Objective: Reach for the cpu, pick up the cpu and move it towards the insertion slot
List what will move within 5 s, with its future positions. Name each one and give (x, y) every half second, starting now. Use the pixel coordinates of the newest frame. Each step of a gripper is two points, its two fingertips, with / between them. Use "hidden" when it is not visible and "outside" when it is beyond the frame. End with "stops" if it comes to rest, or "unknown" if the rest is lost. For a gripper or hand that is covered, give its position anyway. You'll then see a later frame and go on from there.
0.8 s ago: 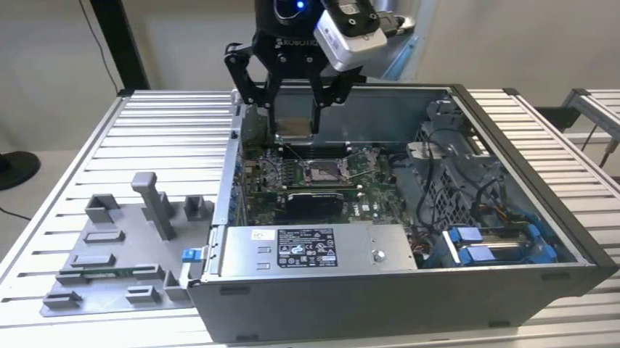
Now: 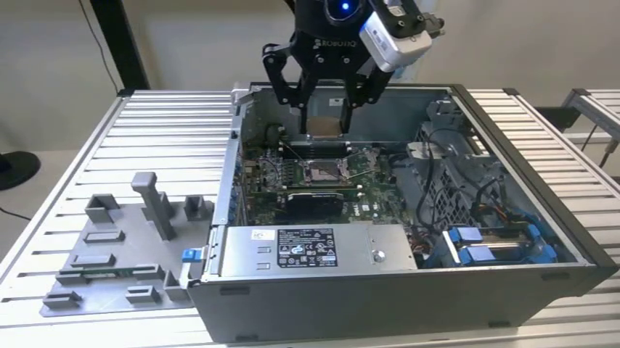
small square CPU: (324, 126) (329, 125) (334, 124) (338, 121) (335, 114) (334, 107) (333, 100) (334, 96) (336, 92) (337, 88) (336, 85)
black two-finger gripper: (303, 132)/(345, 132) (308, 131)/(350, 131) (314, 130)/(355, 130) (317, 127)/(358, 127) (316, 119)/(355, 119) (315, 112)/(353, 112) (314, 105)/(351, 105) (317, 100)/(352, 100) (320, 96)/(353, 96) (321, 93)/(353, 93) (321, 90)/(353, 90)

